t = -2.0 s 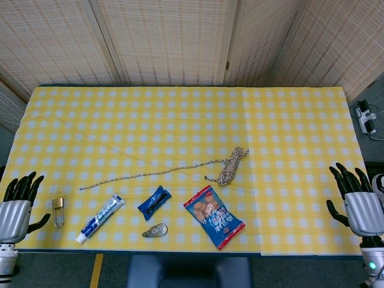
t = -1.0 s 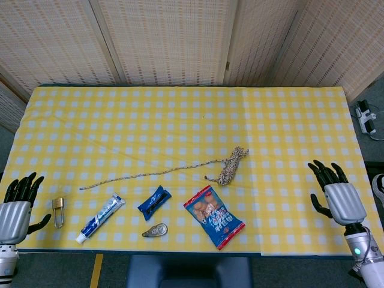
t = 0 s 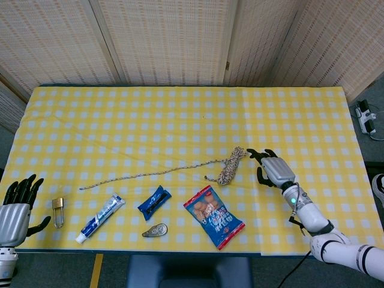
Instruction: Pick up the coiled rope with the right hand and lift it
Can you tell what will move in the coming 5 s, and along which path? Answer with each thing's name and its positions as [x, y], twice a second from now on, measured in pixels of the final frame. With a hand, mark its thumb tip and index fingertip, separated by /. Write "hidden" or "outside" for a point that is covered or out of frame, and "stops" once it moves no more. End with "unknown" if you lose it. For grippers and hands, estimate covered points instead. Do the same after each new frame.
coiled speckled rope: [228, 167] [228, 167] [217, 170] [206, 171] [203, 172] [204, 172] [209, 172] [209, 172] [209, 172] [210, 172] [215, 169]
left robot hand: [50, 217]/[43, 179] [50, 218]/[43, 181] [49, 218]/[43, 180] [50, 218]/[44, 181] [51, 219]/[45, 182] [51, 221]/[45, 183] [53, 221]/[47, 183] [52, 222]/[47, 183] [52, 223]/[47, 184] [53, 222]/[48, 184] [61, 215]/[57, 179]
right robot hand: [259, 167]/[247, 150] [250, 164]/[239, 148] [226, 168]/[214, 152] [213, 175]/[199, 157] [214, 183]/[201, 158] [218, 181]/[207, 157] [228, 172]/[219, 148] [227, 175]/[214, 153] [222, 175]/[210, 159] [221, 174]/[214, 163] [225, 171]/[220, 161]

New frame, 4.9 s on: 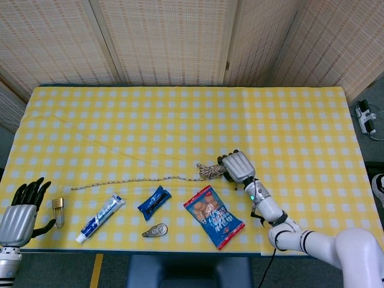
coiled speckled rope: [214, 172] [219, 161] [222, 157] [221, 156] [220, 157] [220, 158] [221, 158] [221, 158] [218, 161] [197, 189] [182, 195]
left robot hand: [55, 220]/[50, 182] [82, 199]/[85, 168] [100, 188]/[102, 170] [103, 186]/[104, 176] [99, 187]/[101, 180] [99, 186]/[101, 181] [100, 185]/[100, 182] [100, 184]/[101, 181] [103, 173]/[104, 171] [125, 154]/[126, 151] [161, 152]/[163, 149]
right robot hand: [224, 173]/[219, 163] [229, 163]/[224, 154] [232, 159]/[228, 150] [232, 159]/[228, 150] [231, 160]/[226, 150] [230, 160]/[226, 151] [231, 161]/[227, 151] [232, 161]/[227, 152] [228, 164]/[224, 154] [207, 193]/[200, 183] [191, 201]/[184, 190]

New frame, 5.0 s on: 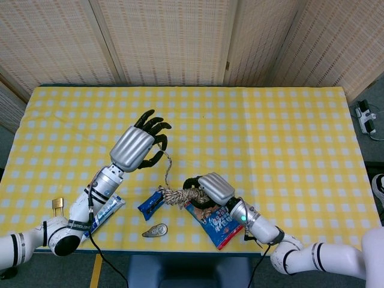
coiled speckled rope: [182, 195] [176, 187] [190, 155] [208, 141] [210, 145] [193, 174] [180, 195] [175, 195] [182, 181] [191, 158] [200, 152]
left robot hand: [161, 152]/[163, 149] [171, 166]/[173, 163] [150, 187]/[152, 184] [122, 185]/[124, 182] [112, 177]/[114, 174] [124, 165]/[126, 162] [149, 159]/[151, 156] [174, 165]/[176, 163] [175, 184]/[178, 180] [159, 191]/[161, 187] [138, 181]/[140, 179]
right robot hand: [191, 201]/[184, 190] [179, 193]/[178, 181] [193, 164]/[196, 150] [209, 152]/[214, 138] [213, 157]/[215, 141] [201, 183]/[197, 167] [189, 202]/[182, 189] [182, 202]/[177, 187] [181, 187]/[181, 171] [192, 169]/[196, 154] [202, 163]/[206, 148]

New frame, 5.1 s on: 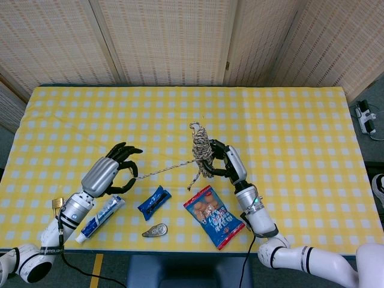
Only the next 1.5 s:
coiled speckled rope: [202, 151] [202, 158] [199, 167] [206, 161]
left robot hand: [134, 179]/[136, 176] [134, 178]/[136, 175] [142, 182]/[148, 172] [115, 178]/[119, 144]
right robot hand: [203, 163]/[208, 147] [205, 169]/[206, 153] [204, 178]/[202, 161] [212, 172]/[209, 156]

